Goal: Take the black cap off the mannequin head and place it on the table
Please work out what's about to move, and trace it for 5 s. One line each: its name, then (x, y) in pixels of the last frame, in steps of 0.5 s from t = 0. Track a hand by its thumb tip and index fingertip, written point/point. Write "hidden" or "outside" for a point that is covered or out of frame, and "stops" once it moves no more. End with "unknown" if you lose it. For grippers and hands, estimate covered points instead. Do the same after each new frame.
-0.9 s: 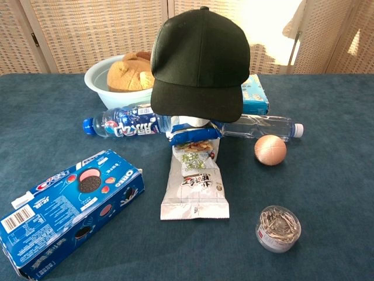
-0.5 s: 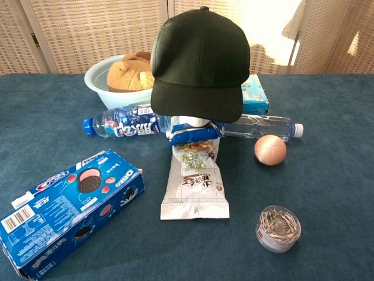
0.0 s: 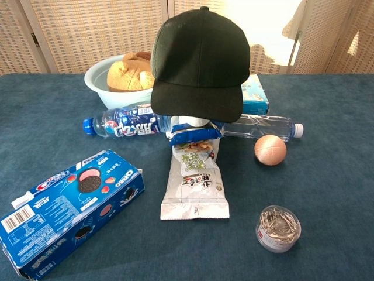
black baseball cap: (200, 65) (200, 65) (200, 65) (200, 65) (200, 65) (200, 65) (204, 62) (203, 49) (202, 37) (199, 23) (167, 6)
five-fingered robot hand: outside (35, 135)/(72, 77) (94, 135)/(126, 88) (142, 131)/(171, 92) (164, 125)/(188, 87) (179, 123)/(199, 89) (192, 111)/(207, 89) (195, 79)/(205, 69) (194, 37)/(199, 23) outside outside

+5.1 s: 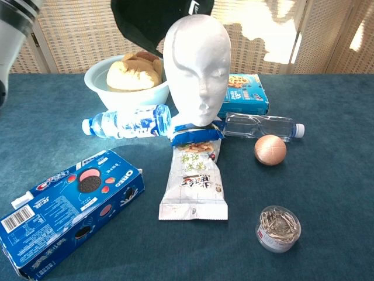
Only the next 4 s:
black baseball cap: (159, 2) (75, 1) (32, 28) (37, 76) (53, 98) (60, 100) (52, 113) (50, 120) (50, 120)
five-fingered robot hand: outside outside outside outside (32, 86)/(42, 73) (45, 130)/(58, 118) (33, 152)/(58, 130) (1, 174)/(42, 123) outside

